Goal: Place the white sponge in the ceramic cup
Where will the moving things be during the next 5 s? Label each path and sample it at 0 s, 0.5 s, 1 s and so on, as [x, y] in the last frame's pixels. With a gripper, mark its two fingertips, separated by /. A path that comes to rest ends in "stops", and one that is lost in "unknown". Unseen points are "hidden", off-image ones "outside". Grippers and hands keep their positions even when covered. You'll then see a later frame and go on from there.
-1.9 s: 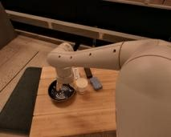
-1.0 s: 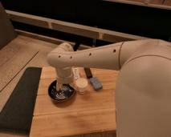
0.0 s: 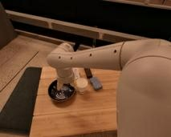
robot's right gripper: [60, 90]/[77, 87] [67, 81]/[84, 78] [70, 78]/[87, 76] [80, 75]/[97, 75] [92, 73]/[107, 75] [93, 73]/[108, 76] [93, 78]/[107, 77] [95, 78]/[109, 77] [105, 78]/[118, 80] [104, 77]/[115, 78] [99, 76]/[111, 76]

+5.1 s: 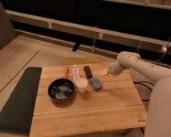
blue-gray sponge: [96, 83] [96, 83] [96, 83] [96, 83] [96, 83] [98, 73] [95, 66] [85, 68] [83, 70] [81, 71] [79, 73]
robot's right gripper: [97, 76]/[109, 76] [91, 80]/[102, 79] [87, 82]/[98, 79] [88, 83]/[96, 79] [93, 79]/[94, 78] [95, 66]/[96, 66] [90, 60]/[91, 60] [80, 65]/[81, 64] [78, 69]/[79, 69] [76, 68]/[77, 67] [75, 68]/[76, 67]

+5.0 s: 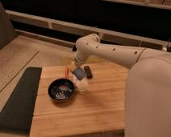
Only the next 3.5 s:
blue-gray sponge: [79, 73] [77, 75] [77, 78] [79, 80] [79, 81] [80, 82] [81, 82] [81, 83]
robot's right gripper: [75, 68]/[76, 67] [72, 69]/[73, 69] [74, 72]/[75, 72] [75, 73]/[76, 73] [75, 74]/[76, 74] [72, 78]/[80, 73] [71, 80]/[83, 72] [71, 80]/[83, 72]

